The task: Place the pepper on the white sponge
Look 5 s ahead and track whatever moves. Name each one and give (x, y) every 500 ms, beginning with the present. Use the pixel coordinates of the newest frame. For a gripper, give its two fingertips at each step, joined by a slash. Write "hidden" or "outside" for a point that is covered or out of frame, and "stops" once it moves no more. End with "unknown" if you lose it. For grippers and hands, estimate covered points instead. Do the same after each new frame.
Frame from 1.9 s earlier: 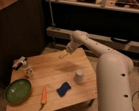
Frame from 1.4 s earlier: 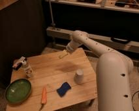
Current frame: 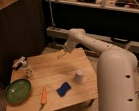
robot's right gripper: (58, 57)/(68, 52) (53, 64)/(65, 57) (54, 65)/(65, 58) (48, 67)/(61, 61) (39, 79)/(55, 71) (36, 87)/(52, 79) (32, 91)/(47, 82) (33, 94)/(48, 85) (33, 97)/(48, 89) (33, 99)/(47, 90) (32, 101)/(47, 92)

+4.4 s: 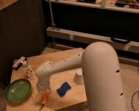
orange carrot with green stem: (44, 98) (44, 98) (44, 98) (44, 98) (44, 98) (44, 98) (44, 98) (44, 98) (43, 98) (49, 94) (56, 89)
robot's right gripper: (33, 99)/(48, 90) (32, 101)/(47, 92) (34, 100)/(49, 92) (35, 98)/(50, 92) (36, 98)/(48, 93) (35, 99)/(46, 93) (35, 100)/(46, 94) (37, 99)/(44, 95) (38, 97)/(43, 95) (45, 85)/(47, 84) (54, 80)/(56, 79)

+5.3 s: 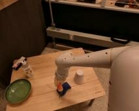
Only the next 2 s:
orange carrot with green stem: (60, 87) (62, 90) (65, 92) (65, 92) (64, 91)
robot's right gripper: (57, 83)/(59, 82) (61, 88)/(63, 87) (61, 89)/(64, 87) (57, 89)/(69, 85) (55, 90)/(69, 84)

